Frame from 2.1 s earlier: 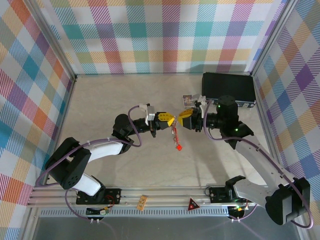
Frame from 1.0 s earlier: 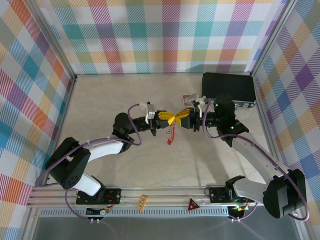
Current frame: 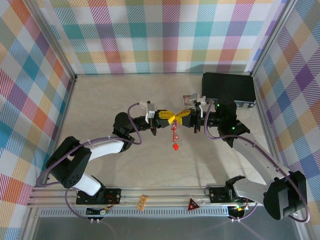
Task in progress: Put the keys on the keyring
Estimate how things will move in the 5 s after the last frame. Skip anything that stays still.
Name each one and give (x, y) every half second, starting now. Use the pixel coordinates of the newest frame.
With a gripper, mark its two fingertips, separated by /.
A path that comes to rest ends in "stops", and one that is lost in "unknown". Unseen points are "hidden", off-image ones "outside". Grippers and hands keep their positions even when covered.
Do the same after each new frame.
metal keyring with red grip and tags: (174, 134) (174, 131) (171, 131) (168, 133) (167, 135) (168, 137) (166, 137) (169, 140) (179, 146) stops
key with red tag: (175, 121) (178, 123) (176, 125) (172, 127) (170, 128) (169, 128) (169, 130) (172, 131) (178, 131) stops
robot's left gripper: (175, 116)/(175, 116) (170, 111)/(171, 116) (163, 113)/(164, 117) (163, 120)/(164, 124) (165, 122)/(166, 125) (167, 125)/(167, 127) (168, 126)/(168, 127) (168, 124)/(169, 124) (169, 119)/(169, 119) (170, 121)/(170, 122) (168, 112)/(176, 120)
robot's right gripper: (176, 118)/(176, 117) (177, 117)/(177, 117) (174, 124)/(174, 124) (172, 124)/(172, 124) (171, 125)/(171, 125) (170, 126)/(170, 126) (170, 127)/(170, 127) (170, 128)/(172, 124) (176, 127)/(178, 124) (182, 125)/(186, 122) (192, 134)/(200, 133)

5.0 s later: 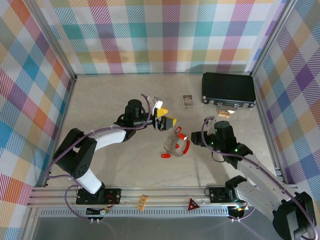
robot's left gripper: (168, 112)/(176, 120) (162, 115)/(170, 119) (178, 131)/(182, 134) (180, 134)/(183, 137) (178, 131)/(183, 136) (177, 131)/(183, 137) (181, 135)/(182, 136) (182, 132)/(184, 133) (182, 135)/(185, 135) stops
robot's right gripper: (192, 134)/(200, 133) (194, 136)/(208, 138) (201, 132)/(214, 138) (201, 133)/(214, 138) (201, 133)/(214, 138) (198, 135)/(209, 139) (199, 133)/(210, 137) (204, 134)/(217, 139) stops

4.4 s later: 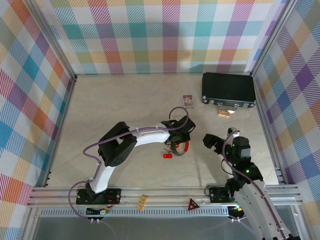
metal keyring with red grip and tags: (179, 146) (179, 146) (179, 145) (179, 142) (178, 142) (178, 141) (178, 139) (180, 131) (181, 128) (183, 125) (185, 120)
key with red tag: hidden hidden hidden hidden hidden hidden (182, 126) (178, 128) (175, 131) hidden hidden
robot's left gripper: (181, 138)/(185, 137) (182, 136)/(184, 136) (182, 135)/(183, 135) (182, 129)/(182, 129) (180, 128)/(180, 128) (180, 130)/(180, 130) (175, 128)/(179, 128) (163, 119)/(171, 119) (165, 118)/(171, 119) (167, 120)/(171, 122) (172, 133)/(178, 139)
robot's right gripper: (206, 135)/(219, 140) (206, 136)/(218, 141) (206, 136)/(218, 141) (203, 137)/(215, 141) (193, 140)/(199, 140) (181, 142)/(185, 141) (180, 137)/(181, 137) (183, 130)/(184, 129) (182, 128)/(183, 127) (183, 128)/(184, 128) (186, 119)/(187, 120)

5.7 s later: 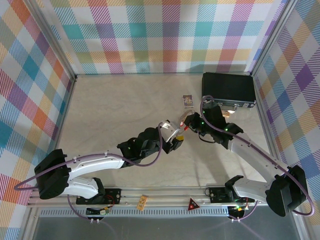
metal keyring with red grip and tags: (186, 121) (185, 122) (185, 122) (184, 125) (181, 128) (175, 125) (170, 123) stops
robot's left gripper: (175, 128)/(182, 136) (177, 127)/(185, 135) (181, 126)/(186, 132) (183, 127)/(183, 128) (183, 126)/(183, 126) (167, 122)/(167, 123) (165, 126)/(166, 126) stops
robot's right gripper: (185, 121)/(186, 122) (184, 122)/(185, 123) (183, 123)/(184, 123) (183, 122)/(185, 124) (188, 125)/(193, 129) (189, 130)/(197, 131) (185, 130)/(192, 128) (184, 127)/(190, 123) (182, 126)/(188, 123) (180, 128)/(184, 125) (178, 126)/(180, 122)

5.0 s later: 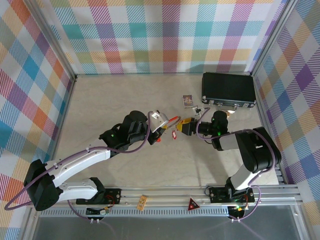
metal keyring with red grip and tags: (170, 123) (169, 122) (169, 121) (168, 121) (168, 121) (172, 122) (176, 122) (172, 120) (177, 122) (171, 123) (174, 124)
key with red tag: (179, 124) (179, 122) (178, 123) (178, 125) (179, 123) (180, 119) (182, 113) (181, 113) (179, 112) (180, 115) (180, 115)
robot's left gripper: (165, 125)/(165, 125) (163, 124)/(163, 124) (163, 123)/(163, 123) (162, 123)/(163, 123) (161, 122)/(161, 122) (159, 121)/(160, 122) (157, 119)/(163, 124) (155, 111)/(160, 115) (155, 104)/(161, 107) (158, 105)/(164, 108) (162, 113)/(166, 116)
robot's right gripper: (178, 126)/(180, 122) (177, 124)/(178, 121) (178, 126)/(179, 123) (178, 126)/(178, 125) (179, 125)/(179, 125) (180, 119)/(180, 119) (182, 112)/(182, 112) (180, 113)/(180, 113) (178, 112)/(178, 112) (182, 116)/(182, 115) (181, 116)/(181, 116)

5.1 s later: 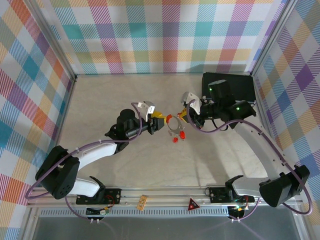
metal keyring with red grip and tags: (174, 124) (175, 128) (175, 135) (176, 134) (176, 134) (176, 134) (178, 136) (179, 137) (179, 134) stops
key with red tag: (180, 116) (180, 115) (181, 118) (181, 118) (181, 118) (181, 119) (181, 119) (182, 119) (183, 120) (183, 122) (182, 122)
robot's left gripper: (161, 114)/(165, 117) (155, 112)/(160, 115) (162, 112)/(166, 115) (167, 114)/(170, 118) (176, 119)/(177, 124) (178, 120)/(179, 124) (179, 119)/(179, 122) (179, 121)/(179, 121) (176, 119)/(176, 119) (174, 118)/(174, 118) (173, 117)/(173, 117)
robot's right gripper: (181, 116)/(181, 116) (181, 117)/(181, 117) (182, 118)/(182, 118) (182, 118)/(182, 118) (182, 119)/(182, 119) (182, 119)/(182, 119) (182, 119)/(182, 119) (183, 120)/(183, 120) (185, 121)/(185, 121) (184, 123)/(185, 123) (182, 125)/(182, 125)

